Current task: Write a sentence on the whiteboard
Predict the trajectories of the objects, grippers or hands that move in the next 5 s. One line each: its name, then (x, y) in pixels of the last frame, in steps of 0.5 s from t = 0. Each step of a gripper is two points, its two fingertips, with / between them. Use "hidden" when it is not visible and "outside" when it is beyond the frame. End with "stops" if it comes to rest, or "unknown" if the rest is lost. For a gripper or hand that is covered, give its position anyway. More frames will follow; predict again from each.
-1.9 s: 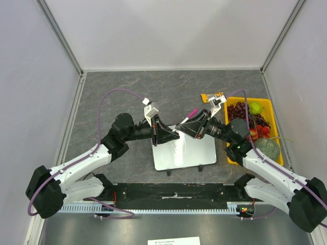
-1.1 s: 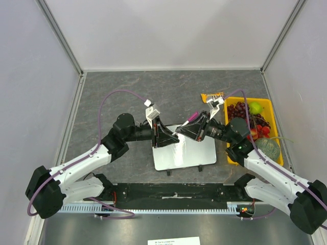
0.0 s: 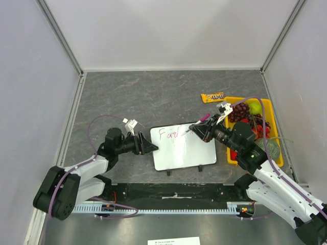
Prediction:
white marker with magenta cap: (196, 125) (196, 125) (195, 125) (194, 126) (193, 127) (193, 128) (193, 129) (193, 130) (193, 130) (193, 130) (188, 136)
robot's left gripper: (152, 147)/(158, 147) (161, 147)/(161, 147) (164, 147)/(164, 147) stops
robot's right gripper: (190, 126)/(192, 125) (190, 126)/(192, 125) (190, 126)/(192, 125) (188, 128)/(190, 127) (187, 129)/(189, 128) (189, 130)/(190, 129) (188, 131)/(189, 130) (187, 131)/(189, 130) (187, 131)/(188, 130) (187, 132)/(188, 131) (182, 137)/(184, 135)

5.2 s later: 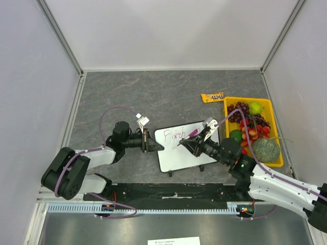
white marker with magenta cap: (186, 139) (182, 140) (179, 143) (179, 143) (181, 142) (182, 141) (181, 141) (181, 142) (181, 144) (183, 143) (183, 143)
robot's right gripper: (180, 140)/(182, 139) (176, 141)/(177, 140) (173, 146)/(175, 144) (173, 144)/(175, 143) (177, 142)/(178, 141) (176, 141)/(178, 140) (175, 141)/(177, 140) (176, 144)/(177, 143) (176, 146)/(178, 145) (179, 145)/(180, 144) (179, 144)/(181, 143)

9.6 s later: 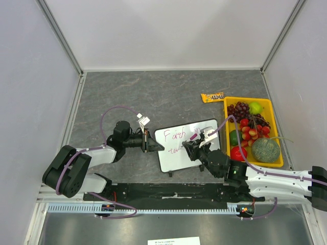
white marker with magenta cap: (188, 141) (189, 141) (190, 141) (191, 140) (191, 141) (193, 139) (193, 138) (193, 139) (194, 139) (194, 137) (192, 135)
robot's right gripper: (184, 142)/(185, 141) (185, 142)/(186, 142) (186, 142)/(187, 141) (187, 141)/(188, 141) (187, 143)/(188, 142) (189, 140)/(191, 139) (188, 139)/(190, 138) (189, 142)/(190, 141) (190, 140)/(192, 139) (190, 138)/(191, 137) (187, 137)/(189, 137)

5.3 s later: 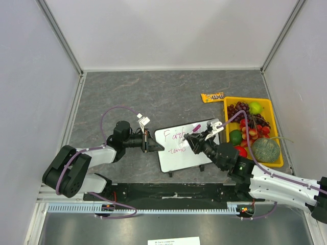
small whiteboard: (188, 146) (188, 146) (188, 146) (188, 146) (188, 145) (191, 143) (186, 137) (181, 131) (178, 129) stops
white marker with magenta cap: (191, 133) (198, 126) (201, 130) (202, 132) (203, 133) (203, 133) (201, 129) (200, 125) (196, 123) (190, 121) (187, 118)
robot's left gripper: (164, 149)/(164, 149) (164, 149)/(164, 149) (163, 148)/(163, 148) (155, 151)/(161, 154) (157, 157)/(163, 159) (167, 155)/(167, 155) (160, 149)/(160, 149) (155, 142)/(156, 142) (151, 133)/(156, 133) (160, 129)/(160, 129) (159, 129)/(159, 129)
robot's right gripper: (185, 134)/(187, 134) (192, 128)/(193, 127) (195, 132)/(196, 131) (197, 133)/(199, 132) (197, 134)/(199, 133) (197, 135)/(199, 134) (195, 131)/(196, 130) (198, 123)/(199, 123) (188, 125)/(189, 124) (184, 123)/(185, 123) (182, 120)/(184, 119)

